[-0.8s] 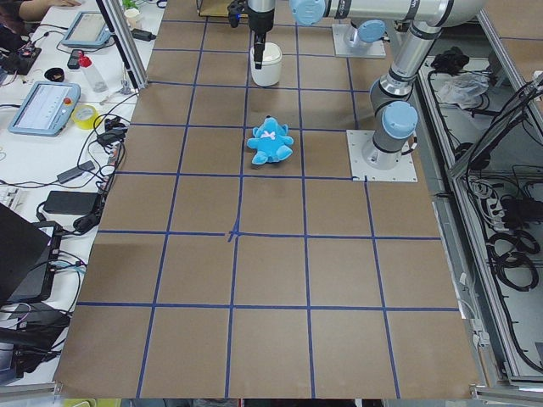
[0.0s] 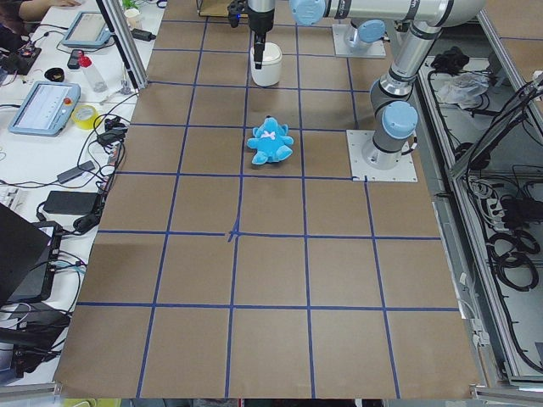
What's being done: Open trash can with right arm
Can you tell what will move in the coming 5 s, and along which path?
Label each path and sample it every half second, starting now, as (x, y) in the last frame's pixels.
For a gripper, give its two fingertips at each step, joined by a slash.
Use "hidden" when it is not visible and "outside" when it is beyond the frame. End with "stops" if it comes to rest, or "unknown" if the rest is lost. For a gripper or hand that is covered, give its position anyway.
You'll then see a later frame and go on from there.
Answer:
right gripper: outside outside outside outside (269, 35)/(269, 33) (269, 38)/(269, 36) (270, 44)/(270, 42) (271, 49)/(271, 48) (270, 50)/(270, 48) (269, 40)/(269, 38) (269, 28)/(269, 27)

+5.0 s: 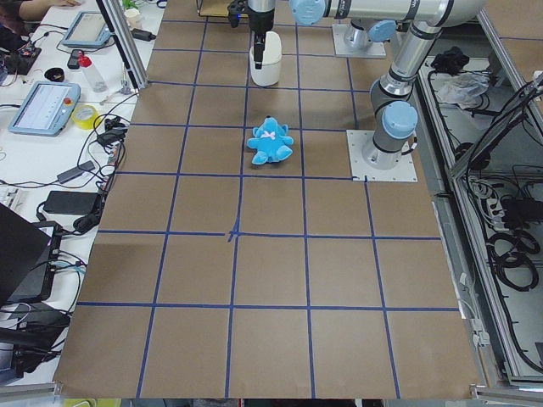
right gripper: (269, 28)/(269, 26) (267, 17)/(267, 16) (266, 10)/(266, 8) outside outside outside outside outside outside outside outside

